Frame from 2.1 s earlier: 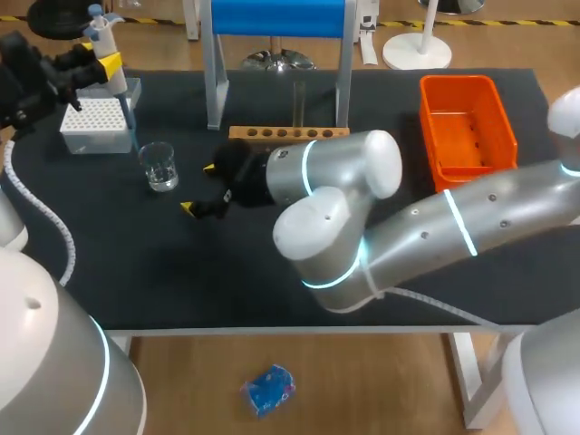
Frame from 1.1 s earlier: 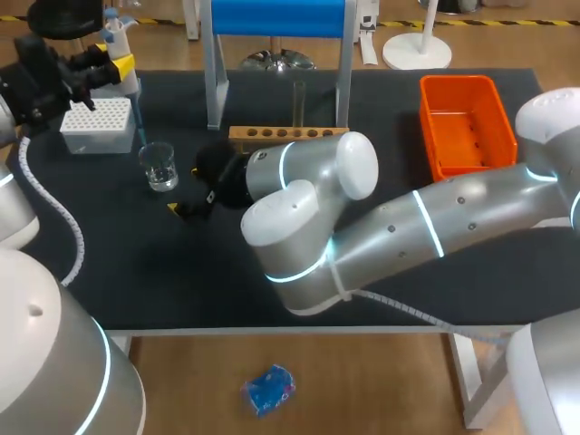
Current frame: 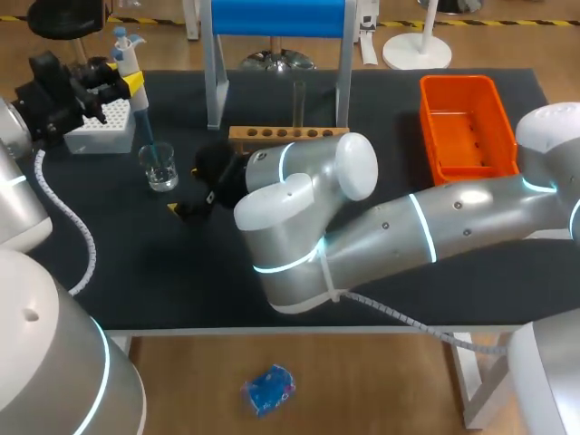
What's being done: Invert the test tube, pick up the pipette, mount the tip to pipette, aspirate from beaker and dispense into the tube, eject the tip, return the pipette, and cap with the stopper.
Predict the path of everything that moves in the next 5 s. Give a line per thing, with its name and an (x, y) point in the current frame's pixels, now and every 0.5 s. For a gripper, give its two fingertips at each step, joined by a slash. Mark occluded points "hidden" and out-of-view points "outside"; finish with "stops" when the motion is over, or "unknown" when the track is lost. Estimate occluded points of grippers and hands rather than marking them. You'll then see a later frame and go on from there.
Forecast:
white and blue pipette: (137, 94) (140, 100) (144, 105) (145, 109) stops
robot's left gripper: (133, 66)/(141, 73) (138, 77)/(146, 83) (141, 81)/(148, 87) (142, 86)/(149, 92) stops
robot's right gripper: (169, 208)/(190, 177) (168, 208)/(190, 177) (168, 208)/(190, 177) (168, 208)/(190, 177) (168, 208)/(190, 177) (168, 208)/(190, 177) (168, 208)/(190, 177) (168, 208)/(190, 177) (166, 207)/(186, 176) (168, 201)/(187, 166) (175, 185)/(194, 148)

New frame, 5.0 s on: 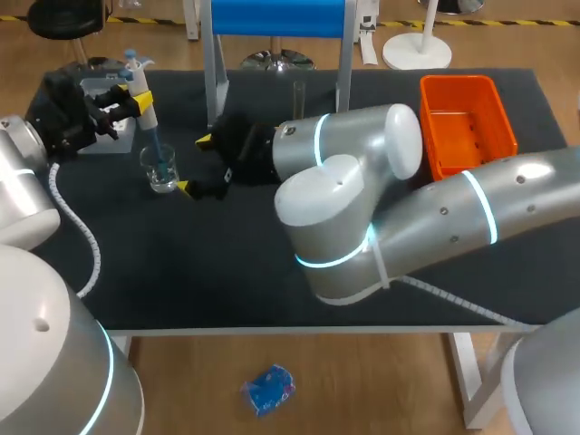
robot's right gripper: (175, 185)/(194, 148) (194, 157)/(214, 119) (213, 130)/(231, 92) (207, 108)/(215, 70) (185, 85)/(185, 52) (185, 81)/(180, 51) (184, 81)/(180, 51) (189, 87)/(184, 56) (172, 75)/(164, 43) (152, 45)/(149, 36) (146, 41)/(146, 41)

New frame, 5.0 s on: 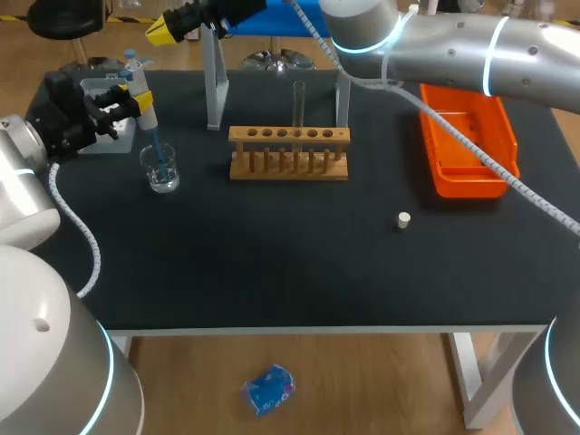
robot's right gripper: (146, 41)/(146, 41) (144, 36)/(144, 36) (121, 38)/(121, 38) (122, 37)/(122, 37) (119, 42)/(119, 42) (122, 47)/(121, 47) (122, 50)/(122, 50) (122, 51)/(122, 51) (123, 54)/(123, 54) (125, 57)/(125, 57) (126, 60)/(126, 60)

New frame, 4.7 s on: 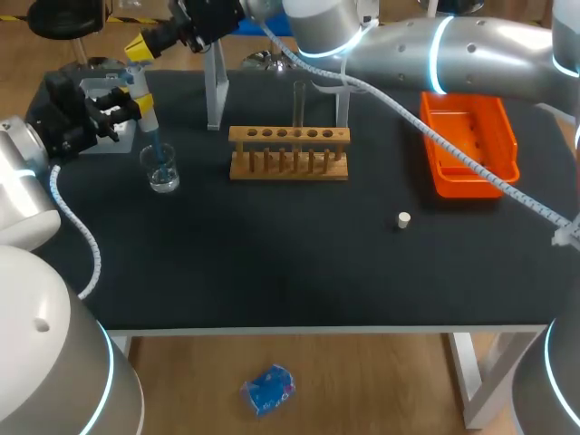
robot's right gripper: (125, 57)/(125, 57) (126, 62)/(126, 62) (127, 64)/(127, 64) (127, 63)/(127, 63) (124, 53)/(124, 53) (121, 42)/(121, 42) (131, 41)/(126, 29) (173, 59)/(164, 29) (179, 65)/(173, 33) (224, 60)/(223, 26) (304, 67)/(302, 33)

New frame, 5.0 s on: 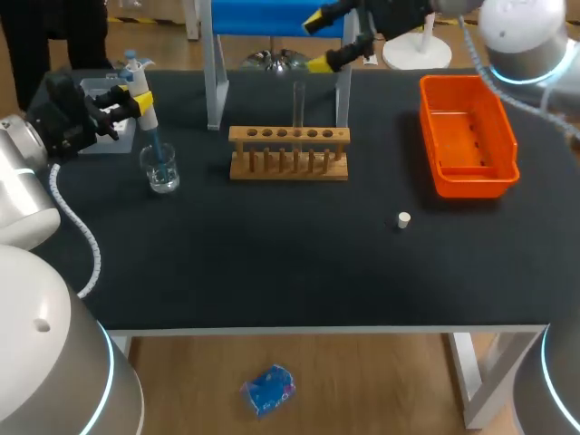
white and blue pipette: (146, 111) (146, 111) (146, 111) (146, 111) (146, 111) (145, 110) (143, 104) (142, 100) (141, 99) (139, 88) (144, 61)
robot's left gripper: (143, 88)/(150, 94) (143, 88)/(150, 94) (143, 88)/(150, 94) (143, 88)/(150, 94) (143, 88)/(150, 94) (143, 88)/(150, 94) (140, 80)/(148, 86) (137, 73)/(145, 80) (137, 72)/(144, 78) (136, 64)/(144, 71) (133, 26)/(142, 35)
robot's right gripper: (304, 67)/(302, 33) (335, 82)/(328, 52) (330, 101)/(325, 74) (329, 107)/(325, 80) stops

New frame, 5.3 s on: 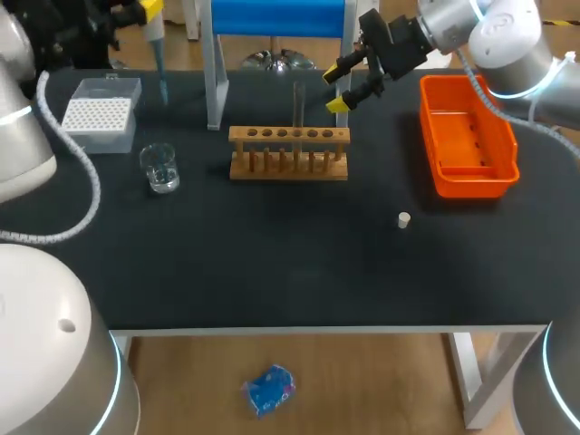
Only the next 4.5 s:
white and blue pipette: (155, 34) (231, 20) (277, 21) (296, 23) (301, 25) (303, 25) (300, 25) stops

